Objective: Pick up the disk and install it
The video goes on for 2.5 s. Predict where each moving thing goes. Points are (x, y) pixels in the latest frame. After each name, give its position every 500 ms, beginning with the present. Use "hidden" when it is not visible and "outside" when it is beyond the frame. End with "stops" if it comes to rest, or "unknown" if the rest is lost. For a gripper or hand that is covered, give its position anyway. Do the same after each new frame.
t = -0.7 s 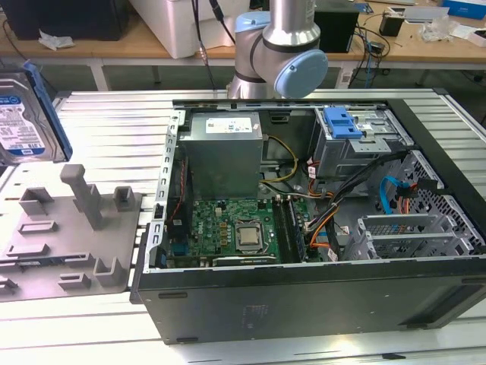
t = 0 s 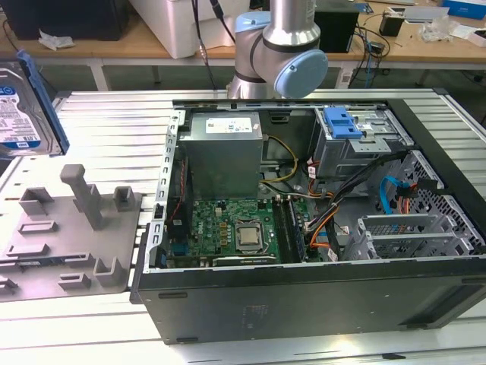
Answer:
hard drive in blue caddy: (16, 106) (13, 98) (11, 88) (8, 77) (12, 73) (16, 69)

